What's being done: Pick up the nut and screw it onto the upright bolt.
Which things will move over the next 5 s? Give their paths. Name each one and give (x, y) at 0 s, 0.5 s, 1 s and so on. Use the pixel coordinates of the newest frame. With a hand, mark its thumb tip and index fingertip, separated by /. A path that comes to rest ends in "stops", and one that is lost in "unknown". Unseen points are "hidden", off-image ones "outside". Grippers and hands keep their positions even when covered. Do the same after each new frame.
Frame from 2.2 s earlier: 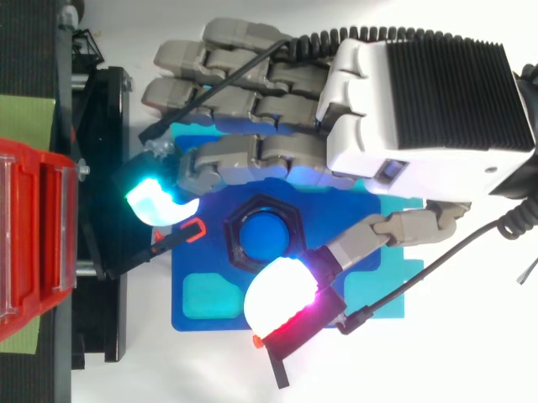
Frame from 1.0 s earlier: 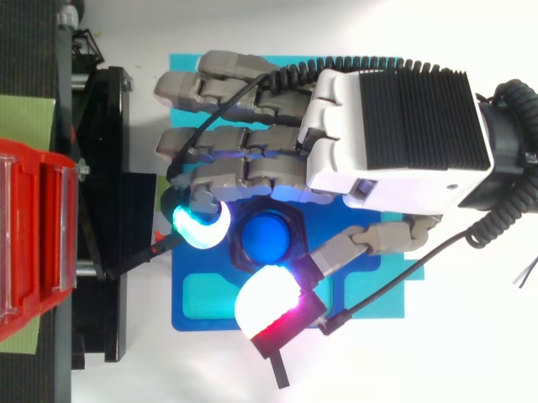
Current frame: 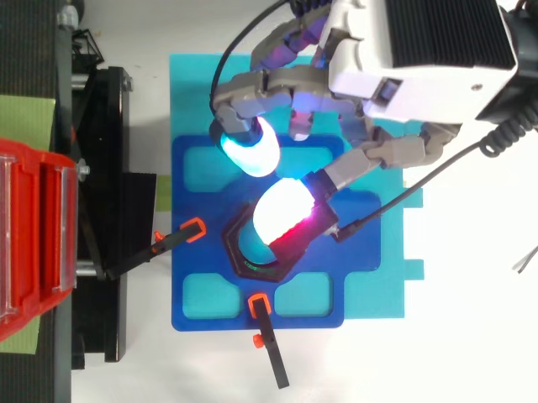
five-fingered robot hand: (267, 230)/(259, 165) (262, 238)/(185, 133) (256, 306)/(150, 193) (251, 346)/(161, 239) (254, 346)/(177, 245) (259, 335)/(193, 241) (263, 324)/(208, 233) (263, 310)/(218, 219) (264, 297)/(224, 206) (264, 288)/(210, 193) (271, 296)/(168, 188)

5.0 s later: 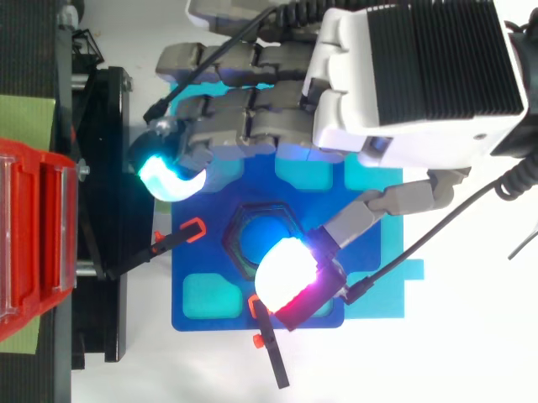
five-fingered robot hand: (271, 296)/(168, 188) (268, 316)/(163, 211) (277, 332)/(193, 233) (279, 310)/(216, 210) (282, 270)/(245, 182) (280, 280)/(230, 186) (277, 304)/(202, 199) (274, 326)/(183, 213) (272, 337)/(196, 230) (273, 318)/(209, 216) (275, 291)/(214, 188)

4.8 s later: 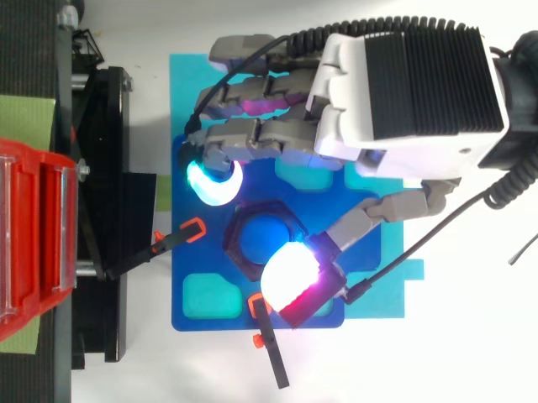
five-fingered robot hand: (275, 295)/(216, 194) (275, 285)/(211, 179) (272, 319)/(205, 210) (271, 340)/(204, 230) (272, 324)/(217, 218) (274, 279)/(245, 192) (272, 263)/(224, 171) (269, 282)/(200, 183) (268, 311)/(199, 216) (266, 340)/(198, 249) (270, 307)/(222, 218)

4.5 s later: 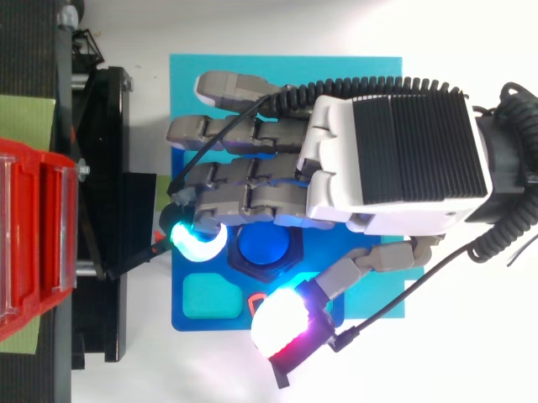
five-fingered robot hand: (266, 340)/(198, 249) (270, 307)/(222, 218) (273, 274)/(246, 188) (274, 259)/(219, 165) (266, 297)/(183, 188) (258, 347)/(169, 242) (258, 360)/(179, 259) (260, 361)/(193, 263) (267, 345)/(202, 250) (269, 327)/(207, 230) (270, 297)/(206, 198)

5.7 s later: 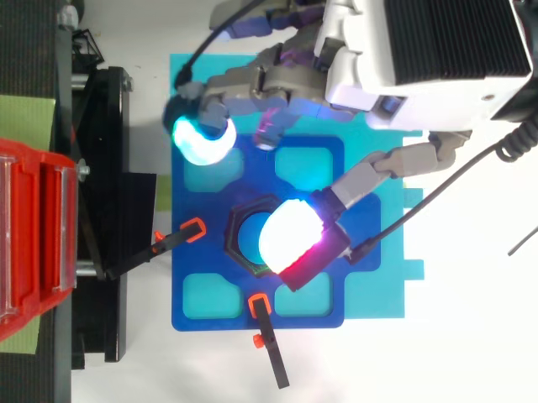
five-fingered robot hand: (273, 255)/(203, 154) (264, 313)/(169, 209) (263, 346)/(164, 246) (267, 346)/(181, 251) (269, 337)/(193, 240) (275, 294)/(207, 196) (272, 312)/(201, 208) (267, 332)/(200, 228) (272, 321)/(215, 218) (280, 275)/(251, 191) (281, 260)/(251, 180)

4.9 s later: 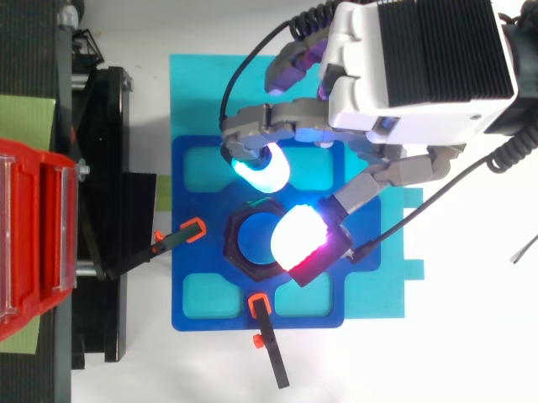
five-fingered robot hand: (284, 255)/(268, 181) (267, 281)/(182, 174) (266, 333)/(160, 229) (274, 324)/(188, 228) (278, 311)/(214, 218) (281, 285)/(237, 193) (289, 247)/(262, 166) (280, 275)/(216, 179) (272, 312)/(169, 200) (276, 321)/(179, 211) (280, 329)/(190, 222)

